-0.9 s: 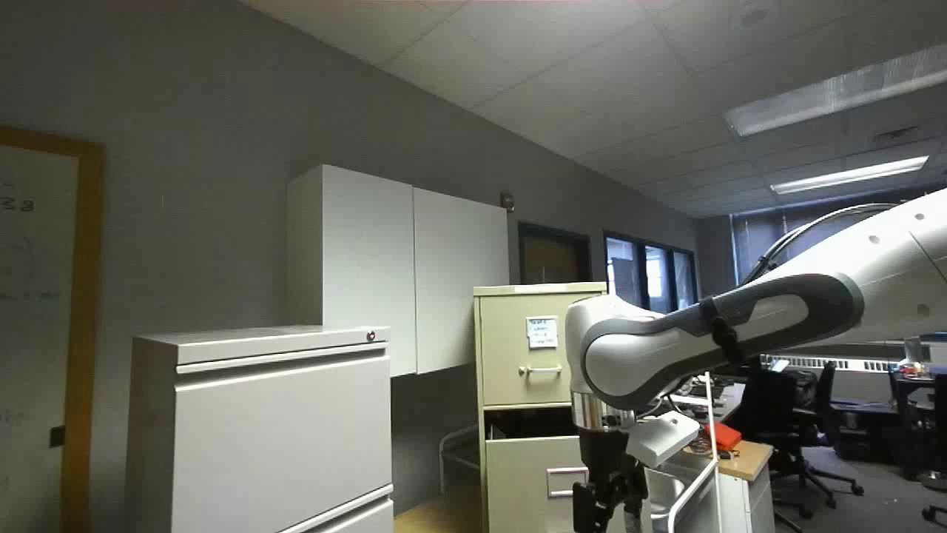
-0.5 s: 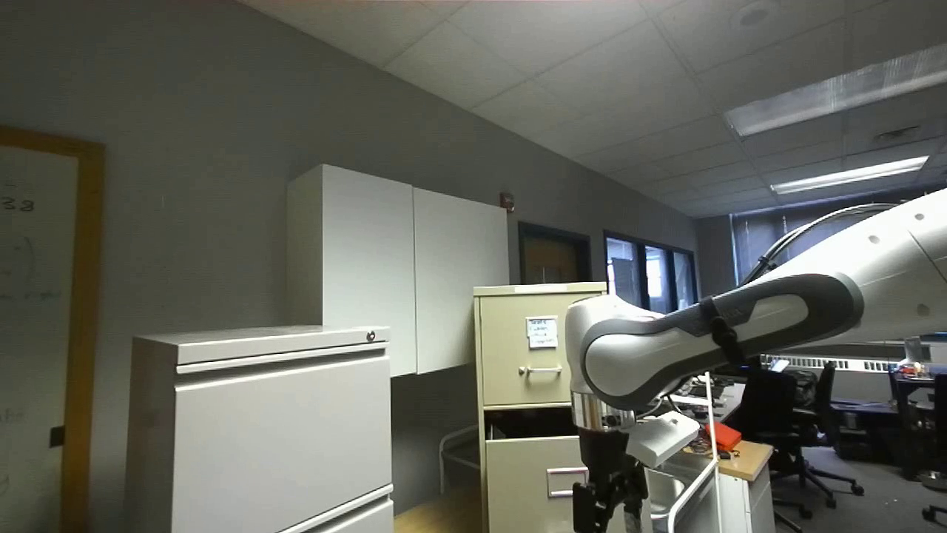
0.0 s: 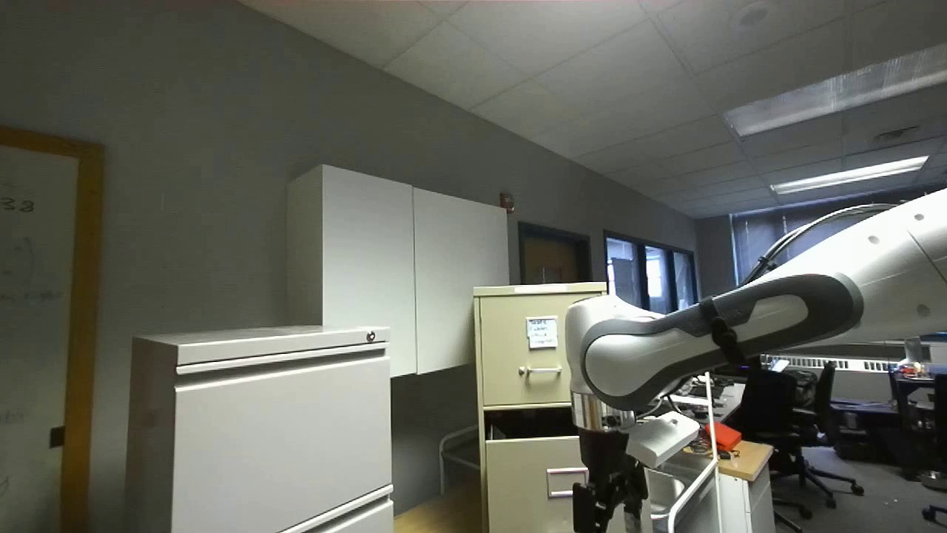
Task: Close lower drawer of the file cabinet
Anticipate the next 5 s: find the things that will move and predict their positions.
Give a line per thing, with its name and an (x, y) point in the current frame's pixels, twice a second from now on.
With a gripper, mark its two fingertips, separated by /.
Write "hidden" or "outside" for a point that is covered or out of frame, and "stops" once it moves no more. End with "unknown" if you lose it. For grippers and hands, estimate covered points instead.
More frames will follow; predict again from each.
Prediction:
beige file cabinet drawer: (564, 500) (564, 500) (564, 500) (564, 500) (564, 500) (564, 500) (564, 500) (561, 495) (559, 491) (558, 487) (555, 480)
gripper: outside outside outside (618, 521)/outside outside (517, 525)/(517, 526) (511, 473)/(511, 474) (535, 467)/(535, 468) (532, 472)/(532, 473) (529, 469)/(529, 470) (531, 452)/(531, 452)

